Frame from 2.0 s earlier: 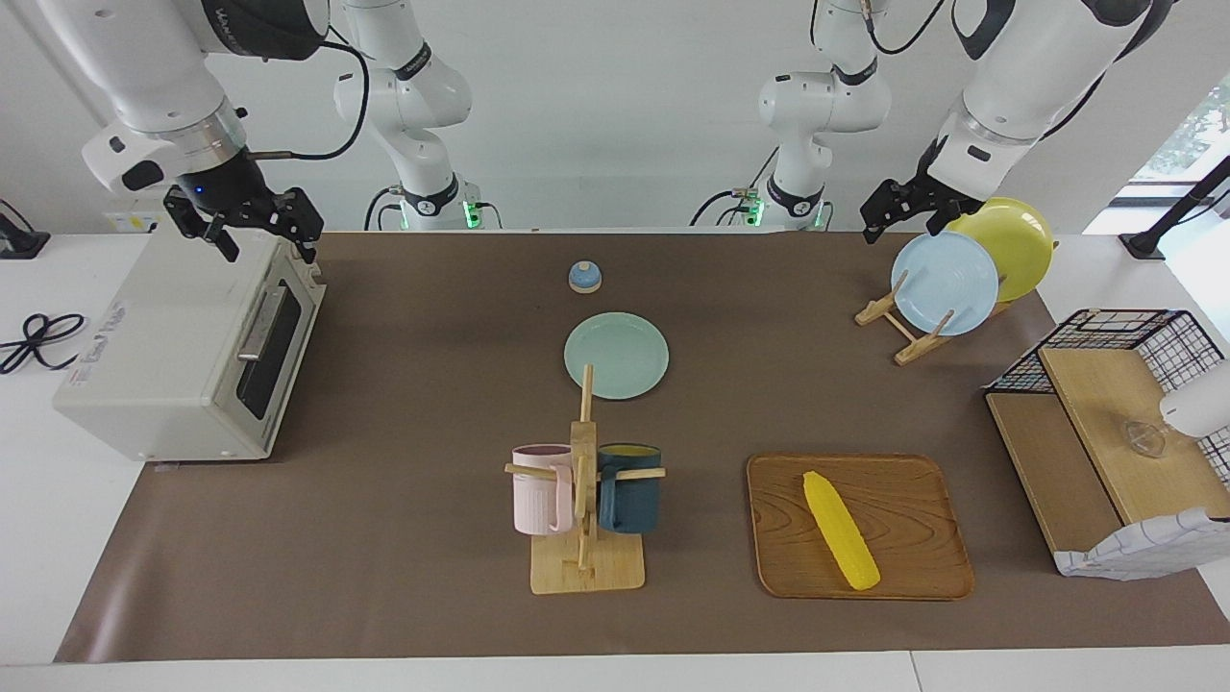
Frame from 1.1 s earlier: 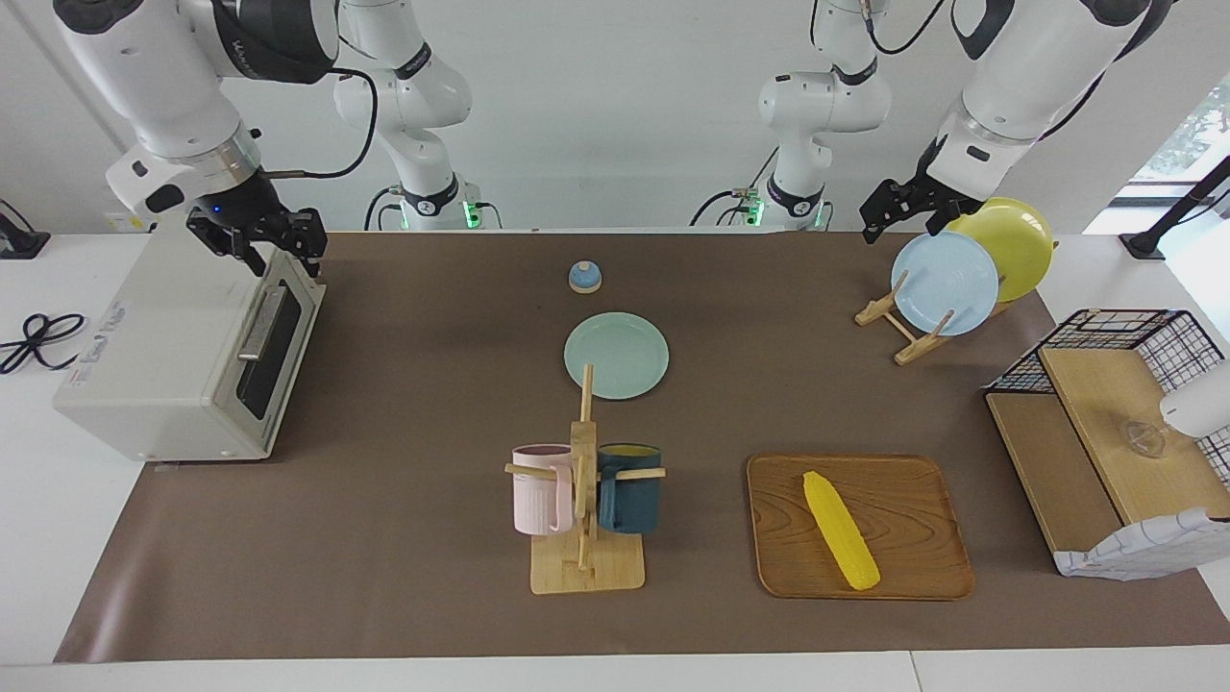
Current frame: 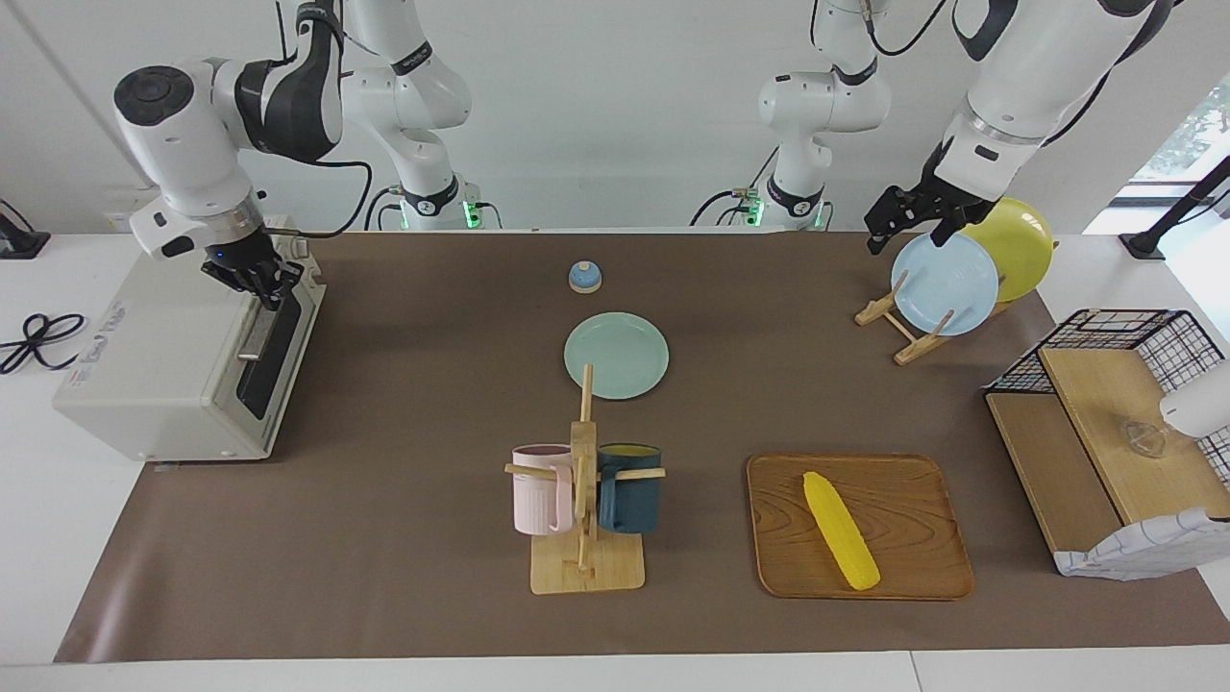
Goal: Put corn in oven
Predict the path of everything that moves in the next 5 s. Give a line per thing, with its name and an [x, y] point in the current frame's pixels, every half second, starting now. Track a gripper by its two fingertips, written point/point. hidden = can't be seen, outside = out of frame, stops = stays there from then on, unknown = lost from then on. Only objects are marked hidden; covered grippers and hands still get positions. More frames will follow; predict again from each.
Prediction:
yellow corn cob: [840, 529] [840, 529] [840, 529] [840, 529] [840, 529] [840, 529] [840, 529] [844, 529] [828, 494] [761, 385] [644, 328]
oven door with glass window: [275, 356] [275, 356] [286, 359] [310, 369] [322, 374] [328, 378] stops
robot's left gripper: [880, 248]/[938, 240] [860, 363]/[915, 353] [830, 479]/[882, 467] [825, 510]/[877, 495] [823, 523]/[872, 507] [830, 536]/[878, 519] [827, 538]/[874, 522] [834, 538]/[863, 528] [829, 513]/[856, 503] [750, 388]/[779, 377] [621, 331]/[647, 325]
robot's right gripper: [271, 305]/[272, 305] [262, 311]/[263, 311] [297, 319]/[297, 319] [357, 352]/[358, 352] [378, 370]/[378, 370] [388, 382]/[389, 382] [390, 384]/[391, 384] [401, 383]/[402, 383] [426, 383]/[428, 383] [405, 382]/[444, 382] [398, 379]/[449, 380]

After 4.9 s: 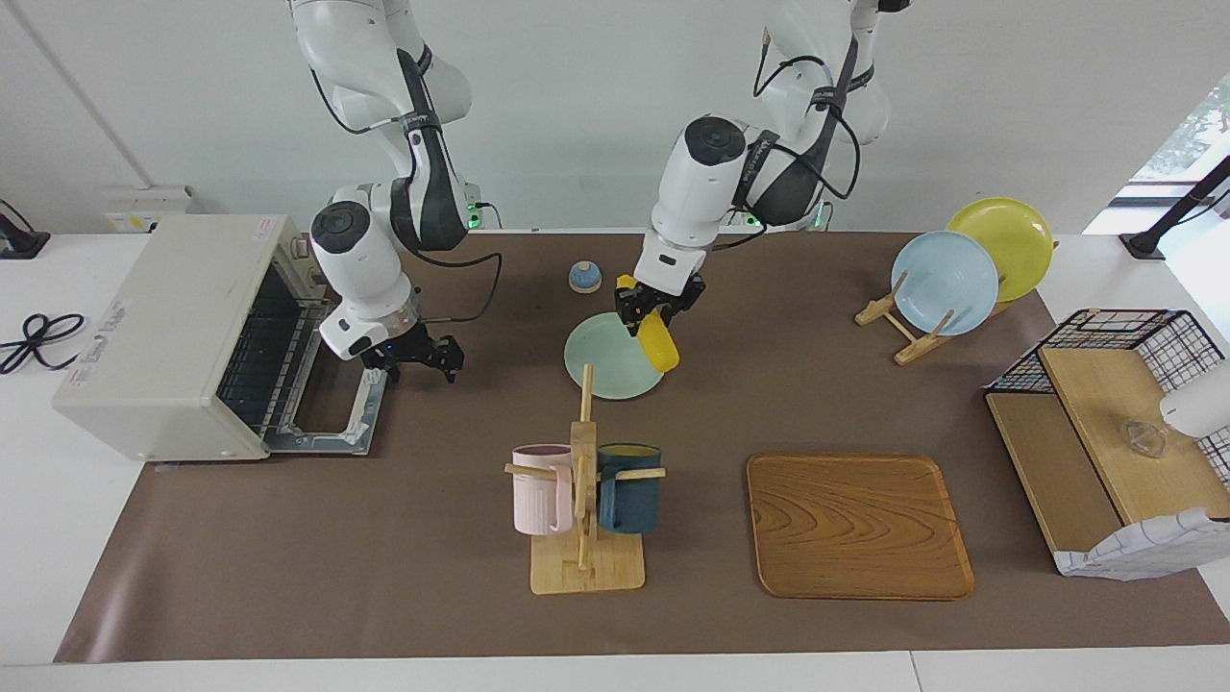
yellow corn cob: [648, 325] [631, 342] [619, 351] [617, 350] [617, 350] [617, 350] [617, 350] [617, 350] [617, 350] [617, 350] [592, 352]
pale green plate: [615, 356] [615, 356] [615, 356] [615, 356] [615, 356] [615, 356] [615, 356] [615, 356] [615, 356] [615, 356] [590, 356]
robot's left gripper: [634, 335]/[661, 328] [607, 346]/[633, 344] [601, 355]/[627, 355] [601, 355]/[639, 354] [664, 363]/[712, 353] [776, 371]/[826, 357] [870, 315]/[925, 304] [869, 262]/[925, 252] [862, 250]/[922, 240] stops
robot's right gripper: [398, 379]/[449, 380] [398, 379]/[449, 380] [398, 379]/[449, 380] [398, 379]/[449, 380] [406, 378]/[458, 378] [510, 344]/[566, 344] [630, 348]/[684, 353] [655, 357]/[706, 357] [644, 344]/[686, 344] [654, 348]/[669, 348] [639, 352]/[641, 352]

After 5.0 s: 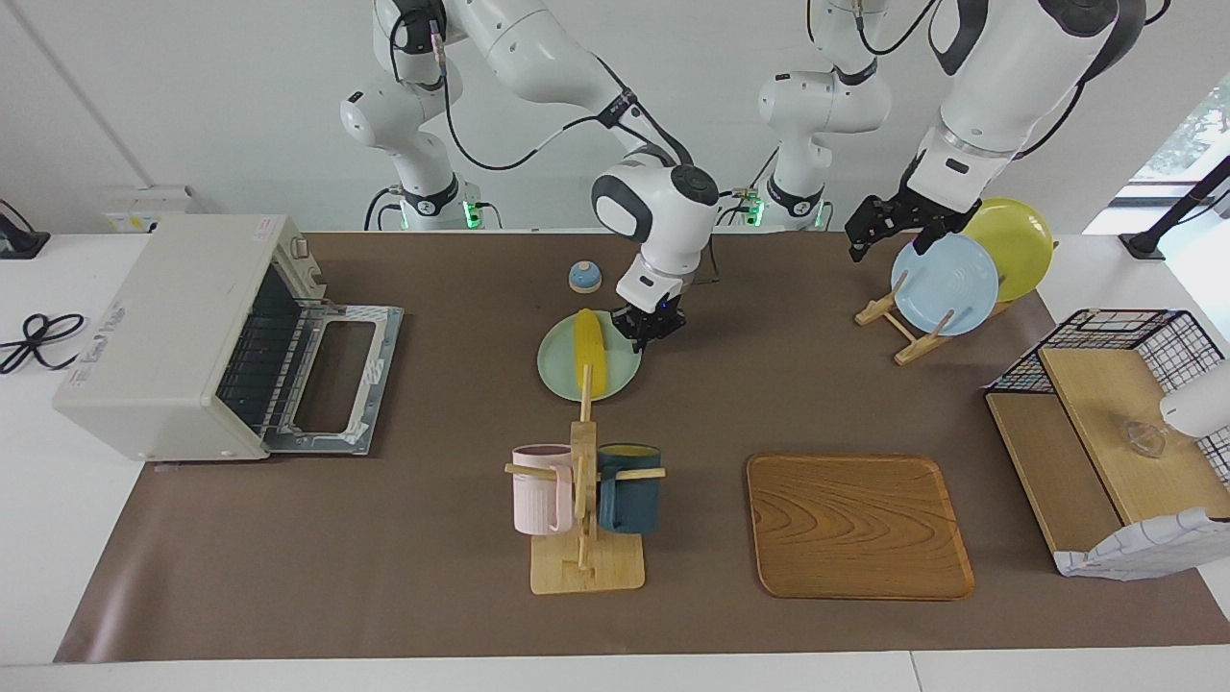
yellow corn cob: [590, 352] [488, 352] [331, 335] [282, 356] [269, 362] stops
pale green plate: [588, 356] [486, 352] [344, 338] [295, 358] [279, 364] stops
robot's right gripper: [636, 351]/[638, 351] [548, 352]/[550, 353] [400, 333]/[402, 333] [343, 352]/[345, 352] [330, 351]/[333, 351] [322, 351]/[339, 350] [358, 353]/[365, 352] [406, 384]/[406, 384] [399, 387]/[399, 387] [390, 388]/[391, 388] [382, 378]/[383, 378]

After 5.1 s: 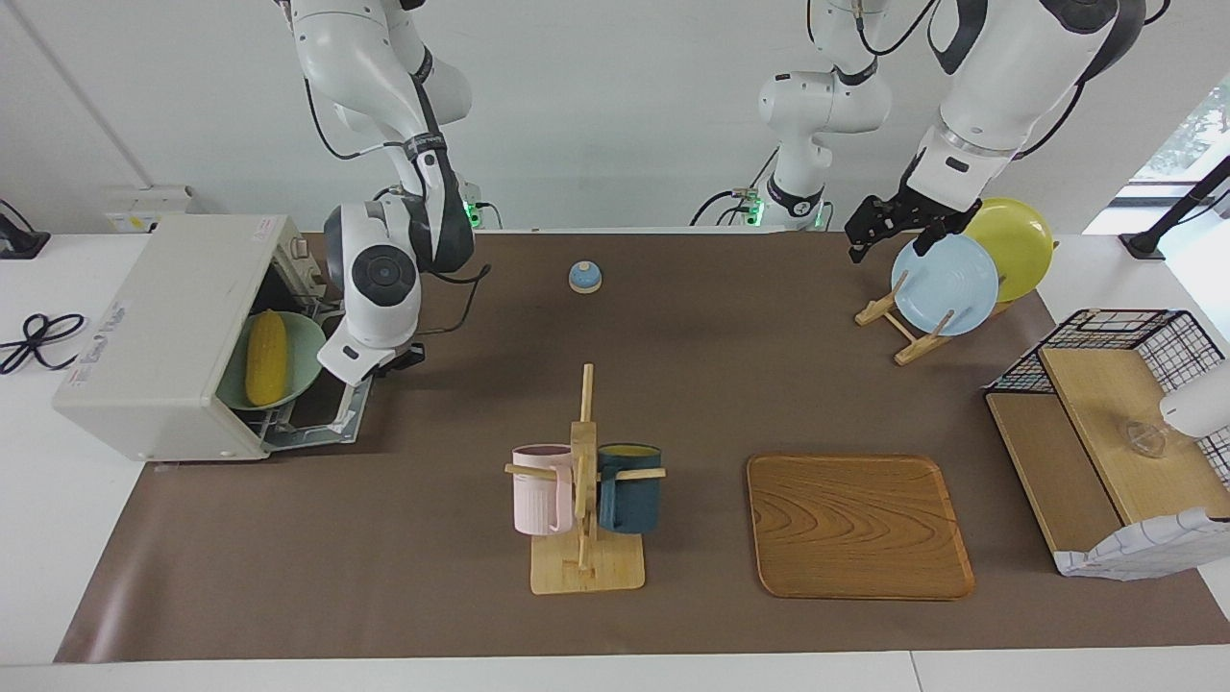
yellow corn cob: [267, 358] [240, 358] hidden hidden hidden hidden hidden hidden hidden hidden hidden
oven door with glass window: [325, 375] [289, 361] [275, 356] stops
robot's right gripper: [378, 374]/[379, 374] [314, 334]/[315, 334] [275, 307]/[287, 307] [264, 273]/[322, 269] [270, 271]/[339, 265] [274, 270]/[344, 263] [257, 268]/[327, 263] [257, 268]/[327, 263] [252, 268]/[322, 263] [245, 267]/[315, 264] [233, 265]/[302, 264]

